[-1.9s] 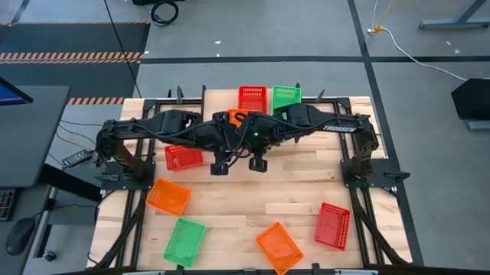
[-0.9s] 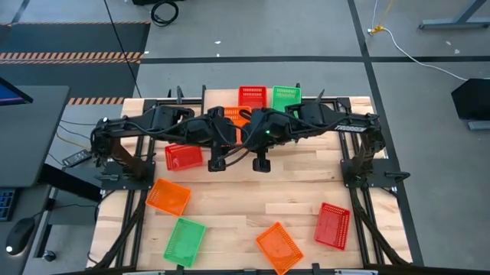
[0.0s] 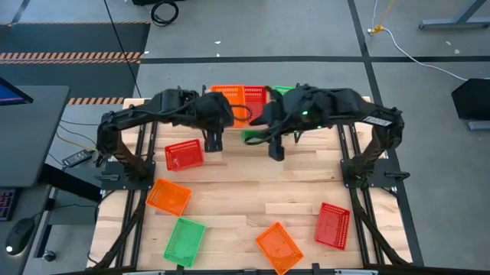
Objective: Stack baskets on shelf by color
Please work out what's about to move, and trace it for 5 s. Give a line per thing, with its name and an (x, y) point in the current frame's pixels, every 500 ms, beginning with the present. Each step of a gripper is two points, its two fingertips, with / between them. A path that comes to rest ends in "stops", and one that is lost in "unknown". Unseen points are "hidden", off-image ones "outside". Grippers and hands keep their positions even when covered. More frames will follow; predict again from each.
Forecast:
orange basket: (227, 106) (227, 95) (229, 86) (222, 99) (222, 101) stops
robot's left gripper: (226, 125)/(226, 125) (226, 112)/(226, 112) (228, 103)/(228, 103) (220, 117)/(220, 117) (218, 118)/(218, 118) (219, 119)/(219, 119) (219, 120)/(218, 121) (218, 116)/(218, 121) (222, 108)/(222, 113) (224, 143)/(224, 148) (213, 153)/(215, 157)
robot's right gripper: (248, 135)/(249, 125) (279, 122)/(281, 113) (292, 118)/(294, 109) (291, 116)/(294, 108) (290, 111)/(294, 103) (290, 111)/(294, 104) (290, 111)/(294, 104) (290, 111)/(294, 104) (290, 112)/(294, 104) (298, 133)/(300, 125) (300, 163)/(301, 156)

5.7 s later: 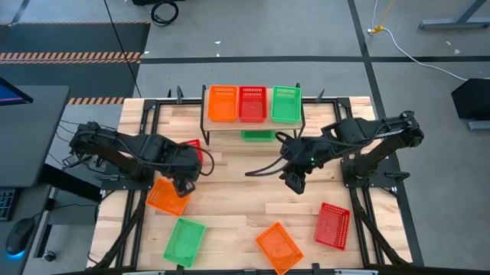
green basket: (185, 242) (185, 242) (185, 242) (185, 242) (185, 243) (189, 239) (206, 222) (222, 205) (232, 190) (238, 176) (244, 162)
robot's left gripper: (181, 170)/(186, 180) (177, 192)/(187, 198) (192, 217)/(200, 223) (187, 215)/(187, 225) (193, 216)/(190, 226) (194, 217)/(193, 227) (194, 218)/(193, 225) (219, 197)/(219, 198) (232, 164)/(232, 165) (233, 135)/(234, 135) (234, 143)/(234, 143)
robot's right gripper: (280, 178)/(282, 171) (276, 174)/(279, 168) (278, 177)/(279, 169) (278, 177)/(279, 169) (278, 176)/(279, 169) (278, 174)/(279, 167) (279, 175)/(280, 167) (279, 175)/(280, 167) (272, 189)/(268, 180) (265, 187)/(258, 174) (260, 175)/(254, 161)

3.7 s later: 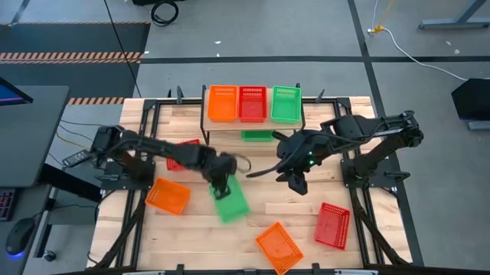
green basket: (229, 199) (235, 185) (241, 171) (247, 157) (252, 147) (257, 138) (263, 129) (270, 120) (278, 111) (284, 103) (285, 104)
robot's left gripper: (223, 182)/(224, 183) (239, 148)/(240, 148) (231, 140)/(231, 140) (234, 143)/(235, 143) (235, 143)/(236, 144) (242, 132)/(243, 134) (227, 114)/(230, 118) (224, 107)/(226, 112) (227, 112)/(229, 118) (227, 116)/(229, 122) (227, 117)/(229, 122)
robot's right gripper: (277, 181)/(277, 173) (268, 188)/(264, 179) (260, 173)/(255, 158) (261, 181)/(254, 167) (263, 173)/(262, 172) (265, 179)/(264, 179) (269, 148)/(269, 148) (291, 115)/(291, 114) (285, 113)/(286, 112) (286, 115)/(286, 114) (287, 116)/(288, 108)

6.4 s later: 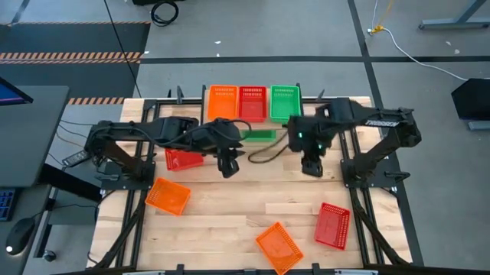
orange basket: (168, 196) (168, 196) (168, 196) (168, 196) (168, 196) (168, 196) (169, 196) (171, 194) (174, 187) (188, 155) (202, 120)
robot's left gripper: (242, 147)/(244, 153) (251, 157)/(252, 164) (253, 172)/(253, 179) (204, 181)/(207, 187) (175, 199)/(180, 203) (178, 200)/(188, 206) (181, 204)/(190, 208) (187, 210)/(188, 210) (187, 209)/(187, 209) (192, 177)/(192, 177) (198, 140)/(198, 140)
robot's right gripper: (303, 172)/(303, 163) (314, 208)/(318, 200) (331, 252)/(336, 243) (327, 273)/(332, 265) (316, 273)/(321, 265) outside/(321, 269) outside/(321, 272) outside/(320, 271) (310, 273)/(314, 264) (291, 268)/(295, 258) (273, 253)/(278, 245)

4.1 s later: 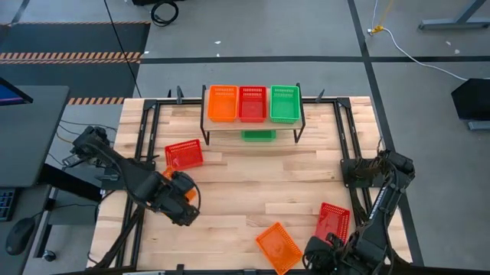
orange basket: (175, 186) (191, 147) (204, 116) (211, 103) (220, 96) (221, 98) (221, 101) (222, 103) stops
robot's left gripper: (185, 204)/(185, 204) (195, 168)/(195, 168) (199, 136)/(199, 136) (206, 120)/(206, 120) (218, 116)/(218, 116) (218, 114)/(218, 114) (218, 116)/(218, 117) (218, 113)/(218, 118) (218, 112)/(219, 118) (211, 125)/(212, 132) (200, 119)/(203, 125)
robot's right gripper: (308, 273)/(312, 263) (288, 267)/(292, 258) (268, 247)/(273, 239) (258, 233)/(263, 225) (259, 234)/(264, 227) (259, 233)/(265, 226) (259, 233)/(265, 226) (261, 235)/(267, 228) (254, 221)/(260, 214) (252, 177)/(257, 169) (257, 155)/(259, 147)

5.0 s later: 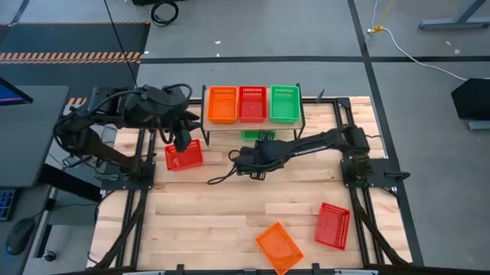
green basket: (258, 131) (258, 131) (258, 131) (258, 131) (258, 131) (258, 131) (257, 134) (255, 140) (253, 147) (260, 129) (274, 106)
robot's left gripper: (200, 119)/(203, 125) (202, 122)/(206, 126) (201, 127)/(205, 131) (201, 129)/(204, 134) (200, 132)/(204, 137) (200, 133)/(203, 139) (200, 134)/(203, 139) (199, 132)/(203, 137) (199, 128)/(203, 134) stops
robot's right gripper: (257, 155)/(259, 147) (256, 154)/(258, 146) (250, 149)/(252, 141) (244, 150)/(247, 140) (248, 149)/(251, 136) (248, 150)/(252, 138) (251, 152)/(253, 146) (249, 163)/(249, 162) (243, 165)/(243, 165) (260, 144)/(260, 143) (269, 107)/(269, 106)

